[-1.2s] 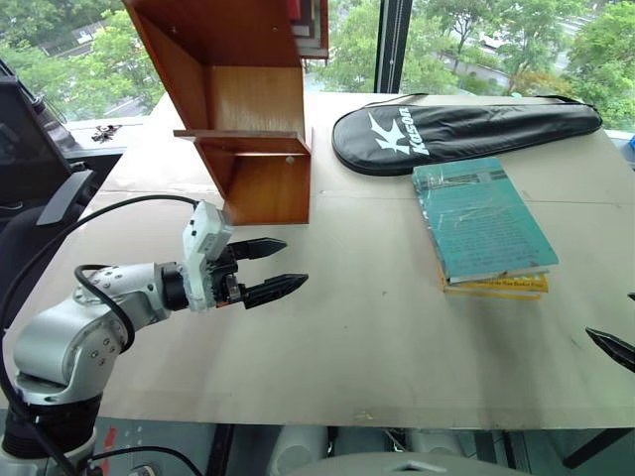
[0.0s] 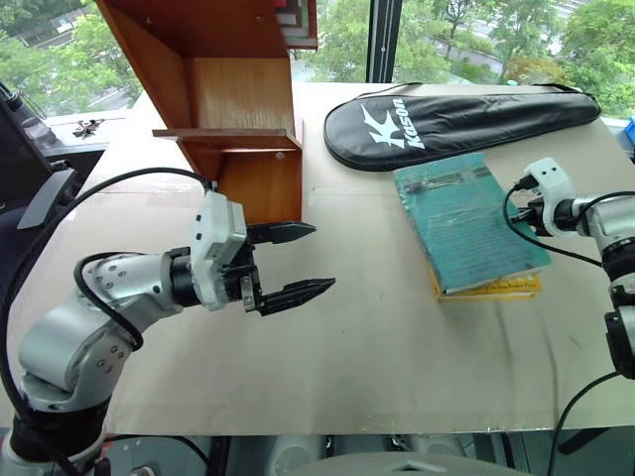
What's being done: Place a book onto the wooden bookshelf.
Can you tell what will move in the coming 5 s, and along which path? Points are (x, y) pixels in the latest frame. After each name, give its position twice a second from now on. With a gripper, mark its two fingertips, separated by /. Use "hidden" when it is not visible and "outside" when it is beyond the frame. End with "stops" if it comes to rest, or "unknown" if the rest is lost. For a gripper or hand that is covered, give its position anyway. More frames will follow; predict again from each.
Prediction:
teal plastic-wrapped book: (466, 218) (429, 228) (401, 236) (385, 241) (385, 241) (385, 242) (375, 233) (339, 113) (296, 80) (260, 119) (267, 119)
yellow paperback book: (469, 236) (443, 246) (426, 253) (417, 257) stops
left gripper: (316, 229)/(335, 281) (307, 241)/(324, 293) (289, 255)/(306, 304) (285, 266)/(299, 309) (325, 260)/(327, 287) (356, 253)/(349, 267) (355, 241)/(347, 250) (310, 124)/(303, 138) (296, 81)/(291, 99) (296, 114)/(295, 132) (277, 106)/(286, 145)
right gripper: (496, 215)/(494, 222) (467, 223)/(465, 230) (443, 227)/(442, 234) (438, 232)/(434, 245) (482, 247)/(467, 290) (511, 259)/(485, 322) (510, 260)/(480, 322) (513, 227)/(484, 284) (512, 200)/(482, 253) (527, 169)/(495, 227) (534, 161)/(507, 219)

